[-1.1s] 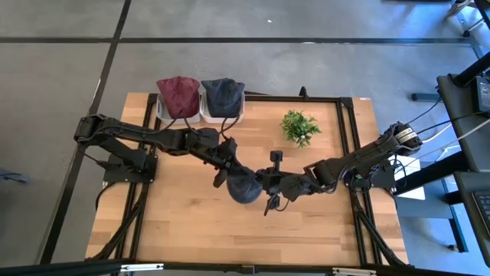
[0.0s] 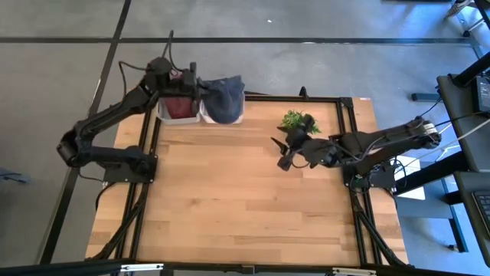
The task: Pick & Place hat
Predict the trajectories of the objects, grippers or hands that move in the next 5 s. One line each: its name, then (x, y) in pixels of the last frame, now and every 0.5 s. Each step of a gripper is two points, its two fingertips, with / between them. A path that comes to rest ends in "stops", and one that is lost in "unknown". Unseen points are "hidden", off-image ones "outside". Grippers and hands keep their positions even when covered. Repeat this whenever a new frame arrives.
robot's left gripper: (219, 91)/(219, 91) (220, 83)/(220, 83) (222, 88)/(221, 88) (220, 88)/(220, 89) (216, 76)/(217, 81) (218, 84)/(219, 90) (220, 132)/(219, 139) (201, 144)/(199, 151) (189, 145)/(187, 151) (190, 143)/(189, 149) (194, 146)/(193, 151)
robot's right gripper: (272, 138)/(277, 129) (268, 132)/(274, 124) (268, 133)/(275, 125) (269, 133)/(275, 125) (268, 137)/(274, 129) (276, 155)/(279, 146) (308, 187)/(303, 178) (327, 176)/(320, 167) (325, 170)/(320, 161) (319, 165)/(316, 156) (314, 166)/(312, 157)

